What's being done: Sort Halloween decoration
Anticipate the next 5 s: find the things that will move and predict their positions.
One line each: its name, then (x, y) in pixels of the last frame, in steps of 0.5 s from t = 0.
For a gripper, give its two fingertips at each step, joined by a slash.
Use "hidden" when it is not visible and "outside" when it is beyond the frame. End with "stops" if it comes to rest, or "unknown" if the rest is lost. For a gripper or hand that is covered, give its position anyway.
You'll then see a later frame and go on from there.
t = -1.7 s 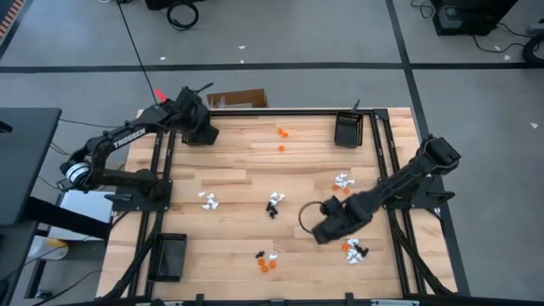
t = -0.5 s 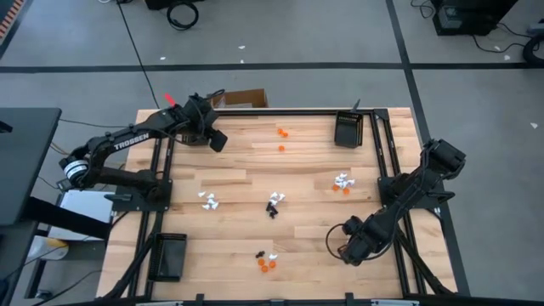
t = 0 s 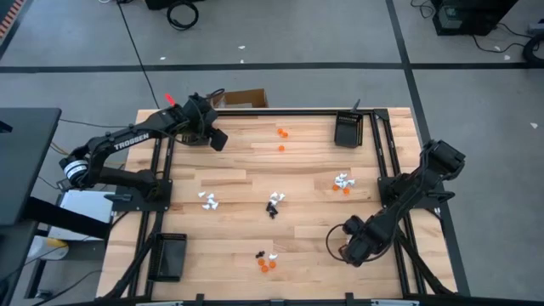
black cat figurine: hidden hidden hidden hidden hidden hidden hidden (270, 150) (270, 145) (269, 139) hidden
orange pumpkin figurine: (345, 247) (345, 247) (345, 247) (345, 247) (339, 248) (330, 249) stops
white ghost figurine: hidden (344, 234) (344, 235) hidden hidden (318, 221) stops
robot's left gripper: (217, 131)/(225, 137) (218, 131)/(226, 136) (216, 133)/(224, 139) (216, 133)/(224, 139) (219, 135)/(228, 141) (255, 147)/(257, 158) (267, 143)/(268, 154) (269, 143)/(270, 153) (273, 146)/(273, 148) (260, 121)/(260, 122) (210, 112)/(213, 112)
robot's right gripper: (358, 248)/(362, 246) (360, 245)/(366, 240) (360, 254)/(365, 249) (362, 256)/(367, 250) (346, 246)/(347, 245) (308, 211)/(308, 211) (271, 168)/(271, 168) (267, 154)/(267, 154) (267, 151)/(268, 151) (271, 154)/(273, 153) (275, 164)/(278, 162)

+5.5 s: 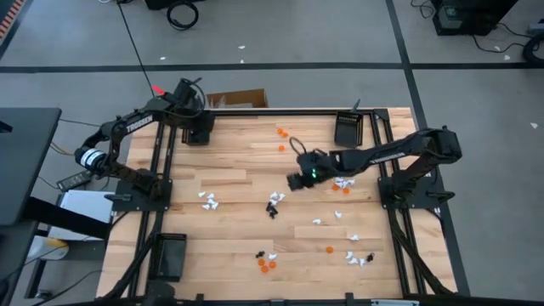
black cat figurine: (370, 258) hidden hidden hidden hidden hidden (291, 174) (288, 171) stops
robot's left gripper: (200, 128)/(209, 129) (235, 144)/(243, 147) (244, 152)/(252, 156) (244, 153)/(252, 157) (248, 158)/(256, 162) (275, 160)/(278, 169) (277, 159)/(279, 171) (279, 159)/(280, 171) (286, 164)/(287, 176) stops
robot's right gripper: (291, 190)/(294, 189) (351, 239)/(354, 237) (372, 257)/(372, 251) (376, 261)/(374, 256) (377, 264)/(376, 262) (329, 211)/(330, 210) (292, 180)/(293, 179) (287, 173)/(288, 172) stops

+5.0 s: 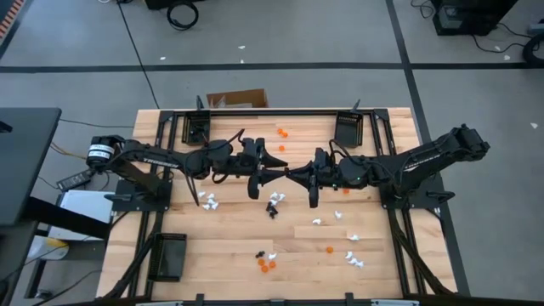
black cat figurine: (287, 171) (287, 171) (288, 169) (279, 152) hidden hidden hidden hidden hidden hidden hidden
robot's left gripper: (288, 165)/(288, 173) (288, 166)/(288, 172) (288, 168)/(288, 170) (284, 150)/(284, 150) (235, 121)/(235, 122) (196, 123)/(199, 123) (197, 136)/(207, 136) (208, 156)/(217, 159) (199, 177)/(208, 182) (199, 189)/(207, 194) (200, 182)/(209, 187)
robot's right gripper: (286, 175)/(287, 174) (286, 175)/(287, 174) (286, 176)/(287, 173) (288, 168)/(293, 161) (301, 168)/(307, 164) (304, 165)/(310, 162) (303, 172)/(309, 169) (301, 173)/(307, 169) (301, 174)/(307, 171) (300, 179)/(305, 177) (300, 180)/(305, 177)

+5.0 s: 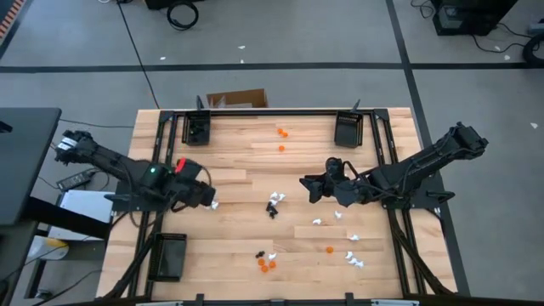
robot's left gripper: (200, 182)/(209, 187) (246, 172)/(246, 182) (262, 205)/(262, 212) (259, 216)/(260, 223) (258, 223)/(258, 231) (256, 221)/(256, 229) (260, 186)/(262, 194) (255, 205)/(258, 212) (256, 212)/(259, 219) (262, 197)/(266, 203) (264, 190)/(266, 196)
robot's right gripper: (300, 180)/(305, 177) (301, 140)/(308, 137) (296, 172)/(302, 169) (300, 176)/(306, 172) (302, 189)/(307, 185) (300, 184)/(305, 179) (298, 177)/(302, 170) (291, 186)/(293, 176) (306, 210)/(306, 200) (303, 195)/(305, 186) (302, 160)/(307, 154)

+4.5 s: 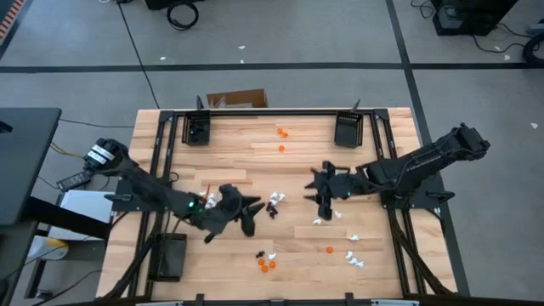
robot's left gripper: (262, 197)/(266, 203) (264, 190)/(266, 196) (265, 196)/(267, 202) (267, 202)/(270, 207) (266, 204)/(269, 209) (266, 205)/(270, 209) (268, 203)/(268, 203) (263, 175)/(264, 176) (213, 128)/(214, 129) (193, 132)/(201, 135) (250, 175)/(250, 184)
robot's right gripper: (303, 195)/(305, 186) (302, 160)/(307, 154) (302, 163)/(308, 161) (303, 171)/(309, 170) (304, 174)/(309, 172) (304, 175)/(309, 172) (304, 177)/(309, 174) (304, 177)/(309, 174) (304, 175)/(309, 173) (303, 169)/(309, 167) (304, 168)/(310, 165)

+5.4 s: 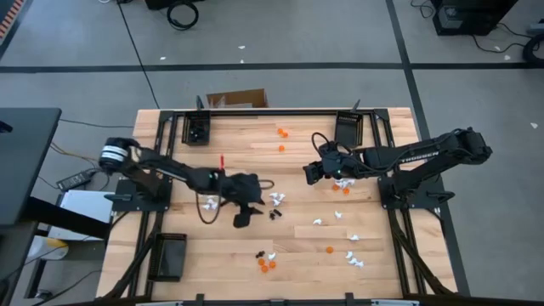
robot's left gripper: (265, 205)/(264, 214) (276, 212)/(274, 220) (273, 212)/(271, 219) (263, 203)/(263, 207) (230, 140)/(232, 142) (201, 120)/(207, 123) (200, 122)/(210, 126) (245, 149)/(247, 157) (269, 189)/(270, 199) (270, 210)/(273, 218) (276, 206)/(279, 214)
robot's right gripper: (303, 168)/(309, 166) (302, 179)/(308, 176) (303, 184)/(308, 182) (303, 176)/(309, 174) (303, 167)/(309, 165) (303, 167)/(309, 165) (301, 171)/(306, 166) (300, 171)/(306, 170) (306, 179)/(311, 177) (308, 189)/(312, 184) (311, 198)/(315, 193)

